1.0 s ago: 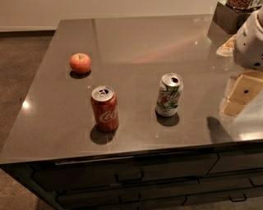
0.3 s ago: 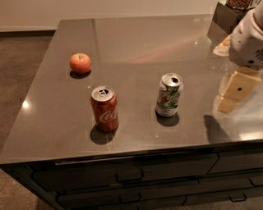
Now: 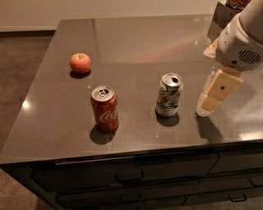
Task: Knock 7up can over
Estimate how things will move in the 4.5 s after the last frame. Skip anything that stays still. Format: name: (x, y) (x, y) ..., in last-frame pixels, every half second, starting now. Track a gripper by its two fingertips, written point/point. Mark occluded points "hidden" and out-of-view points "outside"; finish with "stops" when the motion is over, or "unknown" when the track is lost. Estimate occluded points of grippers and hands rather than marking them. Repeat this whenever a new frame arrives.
green and white 7up can: (169, 95) (169, 95) (169, 95) (169, 95) (168, 96) (170, 89) (171, 83) (167, 79) (162, 74) (155, 74)
robot gripper: (201, 114)/(205, 53) (181, 111)/(193, 55) (173, 111)/(188, 60) (166, 111)/(180, 67) (157, 107)/(166, 73) (157, 96)/(165, 70) (157, 86)/(163, 67) (154, 83)/(159, 65) (148, 80)/(153, 63) (143, 81)/(148, 64)

